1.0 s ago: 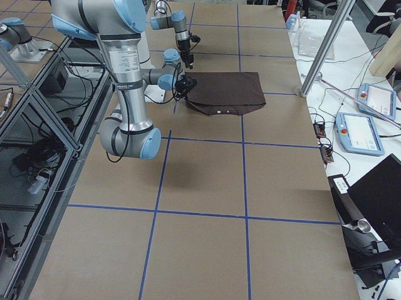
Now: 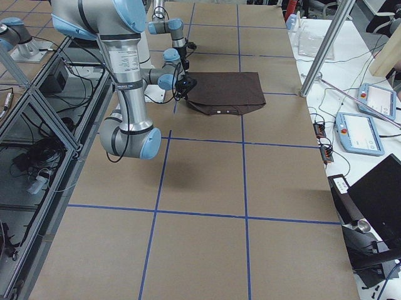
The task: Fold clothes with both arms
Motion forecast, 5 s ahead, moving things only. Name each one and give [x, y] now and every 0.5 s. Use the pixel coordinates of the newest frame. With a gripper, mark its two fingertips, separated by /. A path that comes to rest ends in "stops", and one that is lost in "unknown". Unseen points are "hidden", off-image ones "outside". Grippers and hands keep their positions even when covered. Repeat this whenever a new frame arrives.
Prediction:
dark brown shirt: [224, 92] [217, 91] [209, 91] [205, 91] [211, 92] [215, 93] [217, 93] stops
robot's left gripper: [184, 74]/[187, 75] [185, 74]/[185, 74] [182, 64]/[182, 64] [189, 53]/[189, 53] [211, 61]/[211, 61] [221, 67]/[221, 67] [243, 70]/[245, 70] [244, 58]/[248, 59] [248, 35]/[248, 37] [253, 12]/[251, 16] [249, 0]/[246, 6]
robot's right gripper: [186, 99]/[186, 99] [186, 99]/[186, 99] [177, 91]/[177, 91] [180, 82]/[180, 82] [206, 85]/[206, 85] [224, 90]/[224, 90] [248, 95]/[245, 99] [263, 97]/[255, 108] [272, 123]/[267, 137] [275, 155]/[276, 174] [268, 169]/[273, 189]

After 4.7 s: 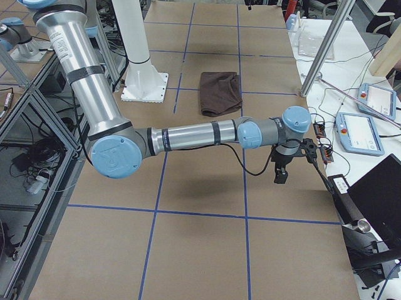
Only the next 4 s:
robot's left gripper: [252, 6]/[249, 11] outside/[244, 3] outside/[237, 1] outside/[235, 2] outside/[233, 2] outside/[235, 3] outside/[238, 3] outside/[242, 1] outside
robot's right gripper: [273, 162]/[276, 182] [265, 172]/[270, 192] [260, 175]/[265, 195] [255, 172]/[260, 192] [251, 171]/[256, 192] [251, 171]/[256, 191] [251, 169]/[257, 189] [251, 167]/[256, 187] [253, 163]/[260, 183]

